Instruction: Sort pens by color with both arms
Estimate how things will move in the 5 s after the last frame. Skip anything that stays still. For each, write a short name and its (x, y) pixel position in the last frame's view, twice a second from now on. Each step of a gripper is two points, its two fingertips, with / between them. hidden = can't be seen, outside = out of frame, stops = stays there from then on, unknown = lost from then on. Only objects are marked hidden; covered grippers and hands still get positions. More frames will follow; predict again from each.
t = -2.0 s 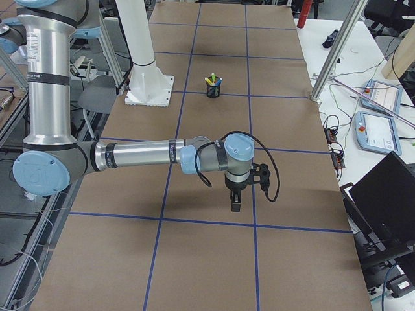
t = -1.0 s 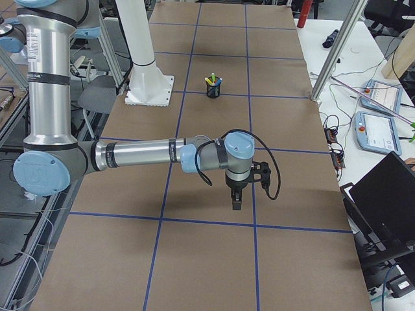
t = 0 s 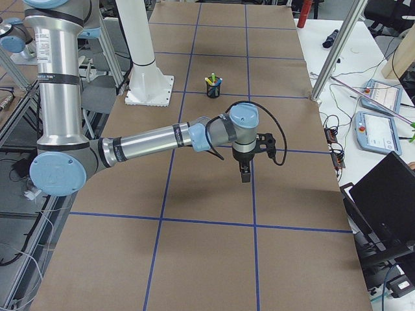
robot's left gripper: outside outside (249, 10)/(250, 15) (242, 31)/(245, 36) (231, 51)/(232, 58) (226, 64)/(226, 71) (227, 72)/(228, 78) (222, 78)/(222, 81) stops
robot's right gripper: (242, 161)/(245, 181) (243, 151)/(245, 170) stops

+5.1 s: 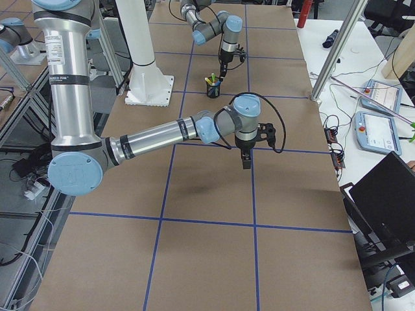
blue marker: (215, 86) (215, 86) (215, 82) (215, 75) (225, 75) (240, 79) (256, 84) (265, 89) (272, 95) (273, 101) (266, 106)
robot's left gripper: (221, 79)/(221, 82) (220, 80)/(220, 81) (220, 78)/(220, 79) (219, 69)/(219, 70) (224, 59)/(224, 60) (240, 58)/(240, 59) (256, 69)/(256, 70) (266, 84)/(266, 85) (272, 88)/(272, 90) (272, 90)/(273, 91) (269, 87)/(271, 94)

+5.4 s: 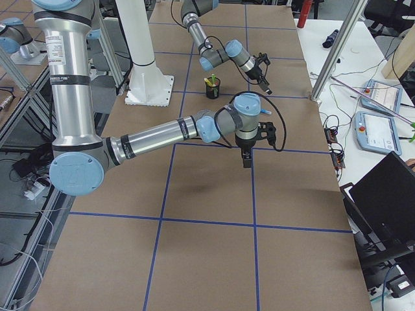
robot's left gripper: (268, 86)/(271, 94) (269, 81)/(270, 89) (256, 61)/(256, 69) (247, 40)/(244, 47) (245, 27)/(240, 33) (242, 19)/(238, 24) stops
robot's right gripper: (243, 148)/(246, 167) (244, 147)/(246, 165) (243, 138)/(244, 155) (242, 118)/(241, 135) (237, 94)/(233, 109) (228, 80)/(220, 92) (221, 75)/(214, 85) (219, 78)/(214, 86) (218, 80)/(213, 87) stops

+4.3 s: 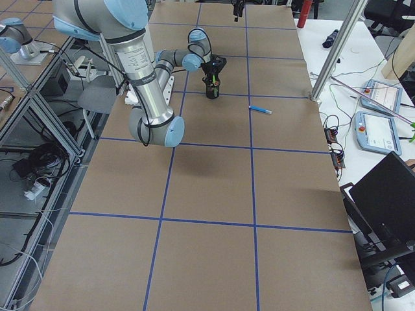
white marker with red cap: (213, 87) (213, 87) (213, 86) (215, 84) (217, 81) (228, 81) (250, 83) (271, 85) (281, 88) (281, 93) (279, 94)
robot's right gripper: (218, 81)/(213, 87) (216, 84)/(215, 86) (217, 81)/(215, 84) (217, 78)/(216, 80) (218, 72)/(216, 74) (230, 70)/(229, 73) (252, 69)/(251, 71) (271, 75)/(270, 77) (287, 82)/(286, 84) (283, 84)/(282, 86) (276, 85)/(275, 87)

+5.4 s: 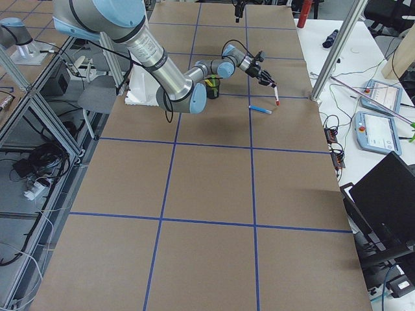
white marker with red cap: (276, 95) (271, 99) (267, 102) stops
robot's left gripper: (241, 18)/(237, 23) (241, 18)/(238, 23) (241, 18)/(238, 23) (241, 18)/(238, 23) (243, 18)/(242, 22) (236, 30)/(238, 36) (224, 42)/(226, 51) (223, 57)/(226, 67) (224, 60)/(223, 70) (225, 63)/(217, 71) (218, 69)/(213, 74)
robot's right gripper: (276, 86)/(275, 87) (269, 90)/(269, 91) (264, 86)/(263, 90) (263, 75)/(263, 84) (262, 71)/(261, 82) (258, 72)/(257, 83) (253, 79)/(252, 91) (255, 85)/(254, 99) (255, 87)/(255, 101) stops

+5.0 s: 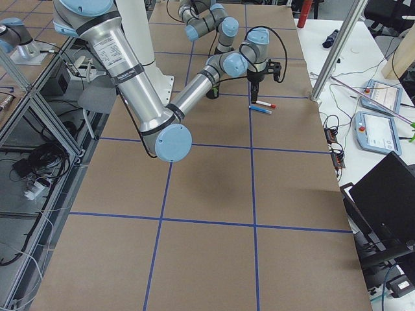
green marker: hidden hidden hidden (213, 84) (213, 84) (214, 84) (215, 84) (217, 84) (217, 78) (216, 69) (215, 63)
robot's left gripper: (218, 69)/(213, 74) (214, 72)/(212, 74) (213, 73)/(209, 76) (211, 74)/(207, 78) (211, 75)/(207, 78) (212, 75)/(208, 79) (213, 76)/(210, 79) (212, 76)/(211, 78) (211, 73)/(209, 74) (211, 61)/(209, 62) (217, 54)/(216, 56)

